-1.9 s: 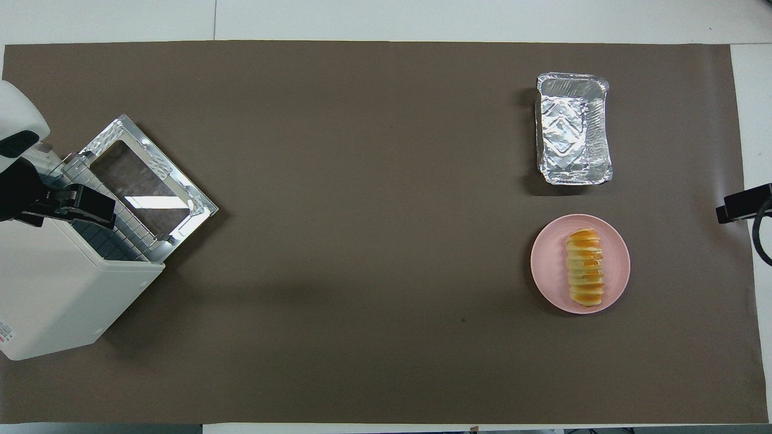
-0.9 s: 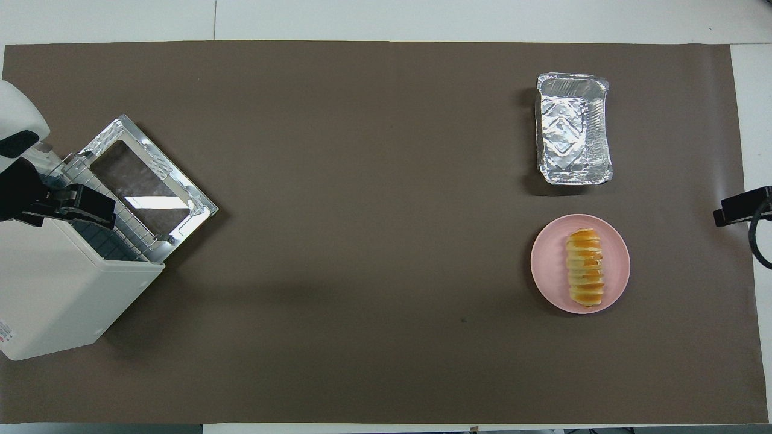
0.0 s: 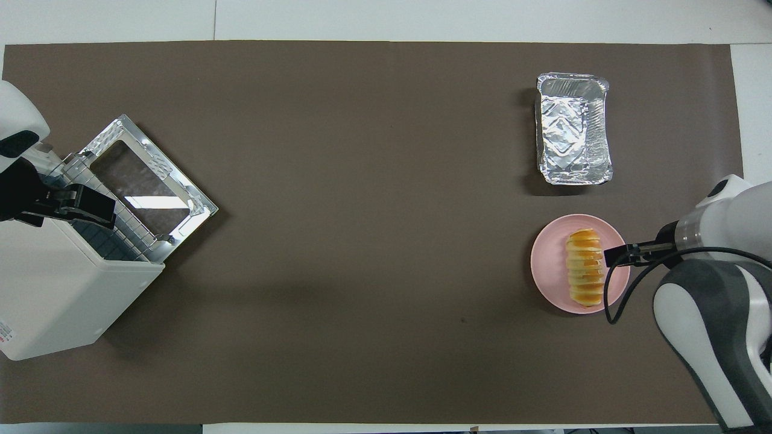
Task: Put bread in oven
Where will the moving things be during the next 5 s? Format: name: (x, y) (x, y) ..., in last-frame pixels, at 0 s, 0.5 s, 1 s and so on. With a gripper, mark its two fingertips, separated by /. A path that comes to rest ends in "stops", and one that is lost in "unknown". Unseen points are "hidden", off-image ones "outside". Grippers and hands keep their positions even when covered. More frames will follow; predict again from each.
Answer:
golden ridged bread loaf: (584, 266) (584, 266) (584, 266) (584, 266) (584, 266) (597, 246) (613, 209) (604, 155) (589, 136) (578, 131) (569, 130)
robot's right gripper: (652, 257)/(602, 262) (611, 253)/(566, 259) (602, 249)/(560, 256) (597, 249)/(569, 253) (585, 250)/(580, 251) (605, 229)/(600, 230) (618, 175)/(613, 176) (607, 131)/(602, 132) (589, 121)/(584, 122) (583, 117)/(578, 118) (583, 114)/(568, 116)

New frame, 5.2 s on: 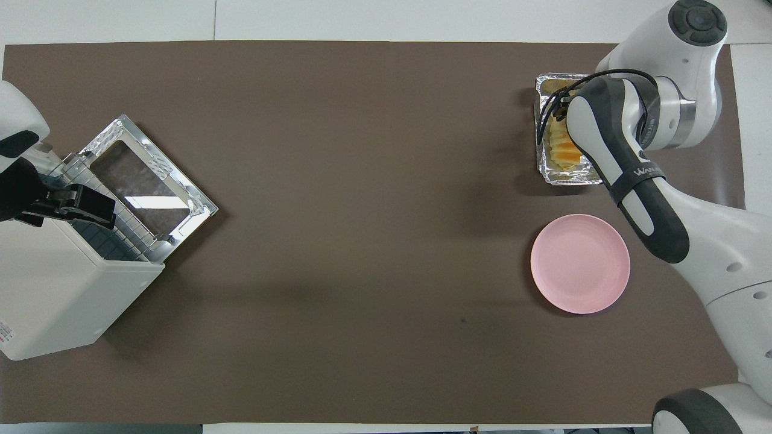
golden ridged bread loaf: (566, 130) (566, 130) (566, 130) (566, 130) (569, 134) (566, 139) (458, 160) (390, 182) (369, 196) stops
aluminium foil tray: (574, 129) (574, 129) (574, 129) (575, 129) (575, 133) (570, 136) (457, 159) (387, 183) (366, 197) stops
robot's right gripper: (590, 113)/(561, 115) (629, 108)/(584, 112) (628, 119)/(587, 124) (609, 123)/(595, 125) (602, 126)/(601, 126) (583, 124)/(583, 124) (473, 148)/(472, 148) (402, 184)/(401, 184) (400, 190)/(398, 190) (429, 186)/(393, 182) (546, 150)/(497, 137)

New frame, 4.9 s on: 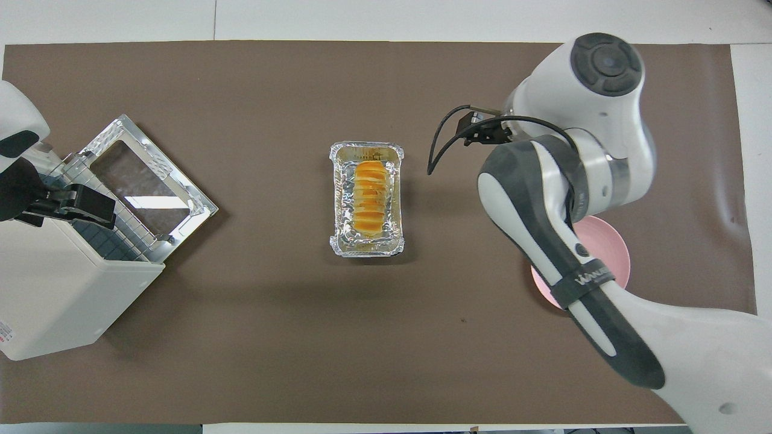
golden ridged bread loaf: (369, 198) (369, 198) (369, 198) (369, 198) (369, 198) (369, 198) (370, 198) (363, 196) (337, 175) (184, 135) (137, 157)
aluminium foil tray: (367, 199) (367, 199) (367, 199) (367, 199) (367, 199) (367, 199) (368, 199) (361, 197) (338, 177) (175, 136) (130, 158)
robot's left gripper: (107, 219)/(39, 218) (130, 221)/(63, 215) (205, 220)/(138, 212) (343, 210)/(284, 206) (418, 203)/(371, 203) (424, 209)/(383, 211) (408, 216)/(383, 217) (388, 213)/(387, 213) (343, 167)/(343, 167) (217, 123)/(216, 123) (171, 151)/(170, 151)
robot's right gripper: (517, 154)/(471, 140) (651, 154)/(596, 150) outside/(723, 196) outside/(754, 234) outside/(756, 234) outside/(765, 230) stops

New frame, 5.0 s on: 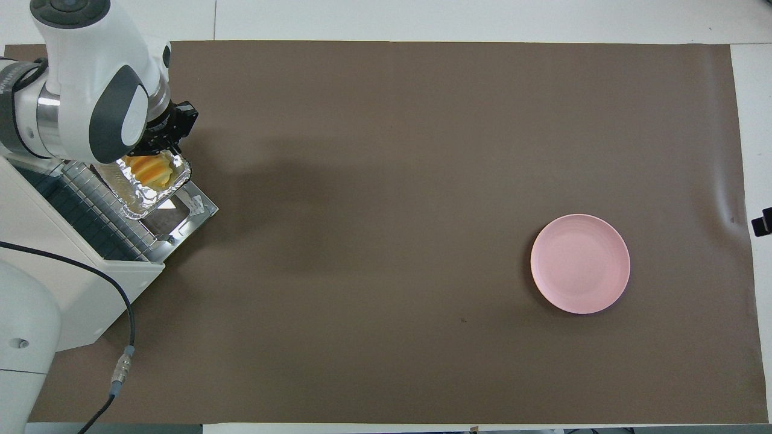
golden ridged bread loaf: (135, 158) (107, 180) (80, 196) (85, 199) (89, 203) stops
aluminium foil tray: (129, 159) (104, 183) (75, 195) (81, 197) stops
robot's left gripper: (169, 152)/(168, 153) (131, 179)/(130, 180) (118, 194)/(117, 194) (123, 191)/(122, 192) (125, 195)/(124, 196) (125, 203)/(124, 203) (125, 203)/(124, 204) (121, 203)/(120, 204) (125, 163)/(89, 186) (192, 123)/(143, 147) (266, 137)/(215, 155)

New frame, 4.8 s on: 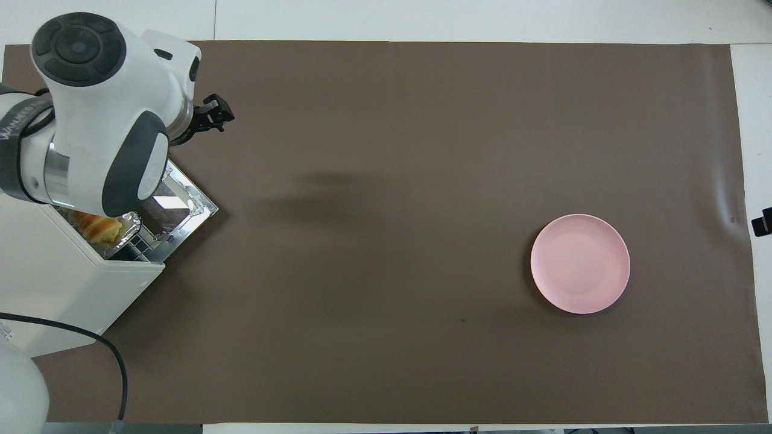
robot's left gripper: (249, 131)/(198, 151) (281, 145)/(230, 162) (298, 155)/(244, 163) (205, 169)/(137, 164) (168, 182)/(97, 177) (96, 189)/(22, 183) (81, 209)/(7, 202) (98, 227)/(26, 217) (110, 230)/(42, 221) stops

